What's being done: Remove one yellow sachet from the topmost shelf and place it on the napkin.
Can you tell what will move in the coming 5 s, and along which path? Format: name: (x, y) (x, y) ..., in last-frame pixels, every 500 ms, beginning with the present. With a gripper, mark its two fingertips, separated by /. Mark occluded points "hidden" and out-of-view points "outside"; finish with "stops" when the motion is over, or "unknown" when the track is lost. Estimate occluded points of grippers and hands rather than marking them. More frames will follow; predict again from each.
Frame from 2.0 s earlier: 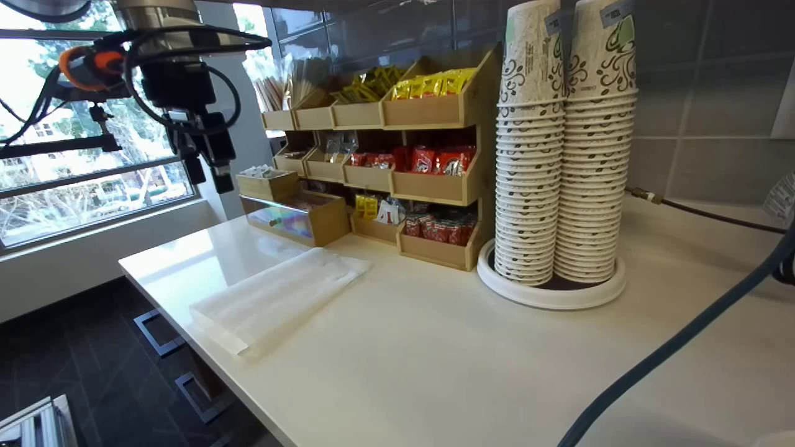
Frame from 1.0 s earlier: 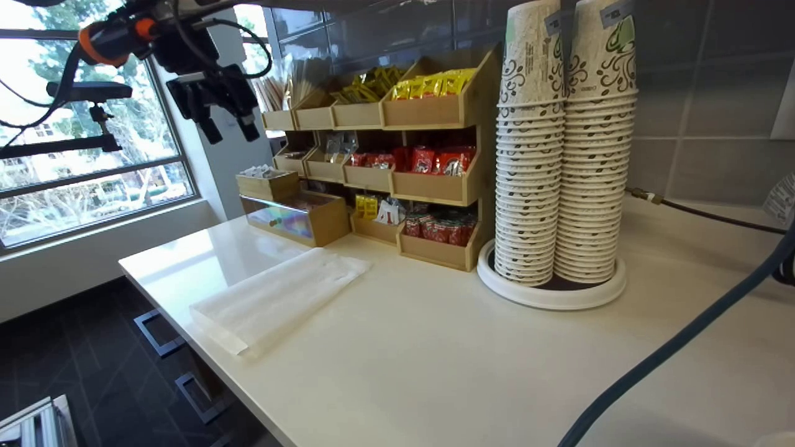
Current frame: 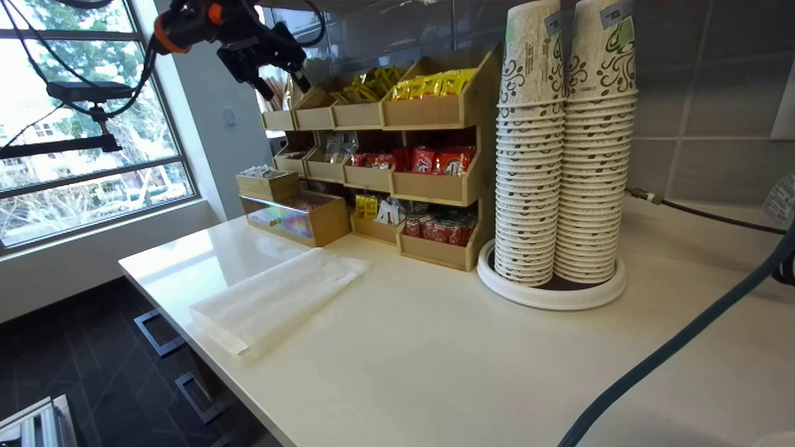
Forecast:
yellow sachet: (352, 92) (352, 92) (352, 92) (352, 92) (352, 92) (352, 92) (352, 92) (352, 92) (352, 92) (347, 87) (339, 79)
gripper: (306, 91)/(273, 99) (330, 73)/(296, 79) (334, 74)/(299, 78) (345, 69)/(310, 75) (353, 71)/(318, 79) (357, 72)/(337, 78) (365, 69)/(337, 77) (367, 75)/(347, 81) (361, 78)/(360, 79) (362, 74)/(361, 74) (361, 44)/(361, 44)

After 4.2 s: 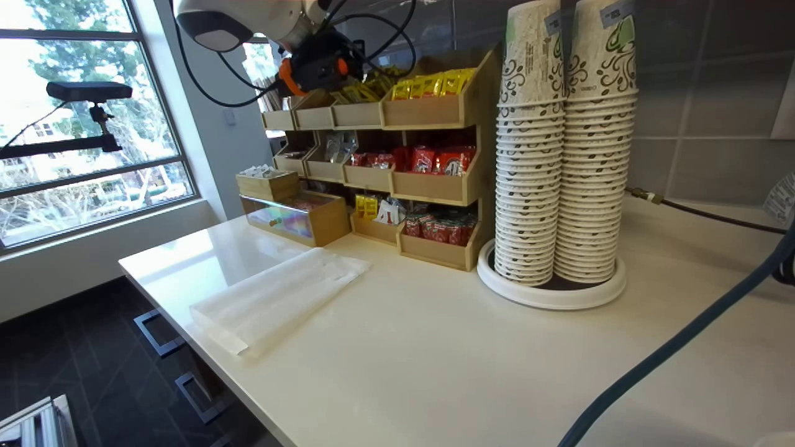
yellow sachet: (352, 92) (343, 84) (335, 76) (327, 71) (312, 113) (295, 148) (260, 150) (239, 171) (242, 206) (255, 233) (308, 282)
gripper: (361, 77)/(361, 77) (362, 65)/(361, 65) (359, 28)/(359, 28) (337, 45)/(337, 45) (315, 76)/(315, 76) (315, 130)/(315, 130) (283, 123)/(282, 123) (267, 148)/(267, 148) (273, 188)/(273, 188) (285, 213)/(285, 213) (303, 224)/(288, 222)

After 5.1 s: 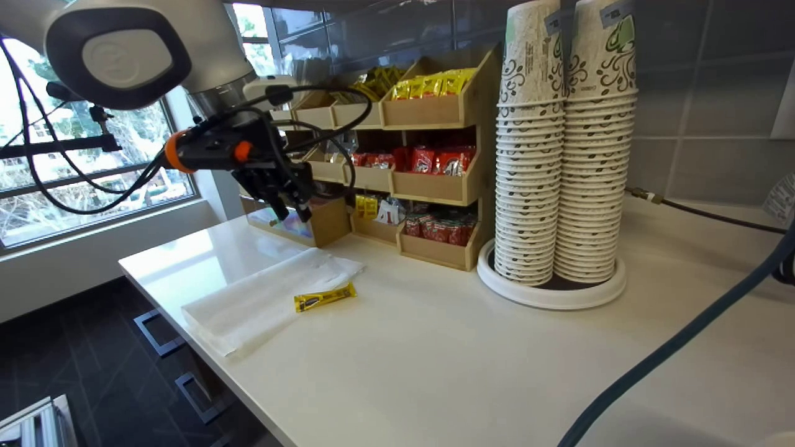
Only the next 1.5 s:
gripper: (307, 220)/(286, 218) (313, 186)/(272, 185) (291, 163)/(248, 160) (291, 164)/(248, 161)

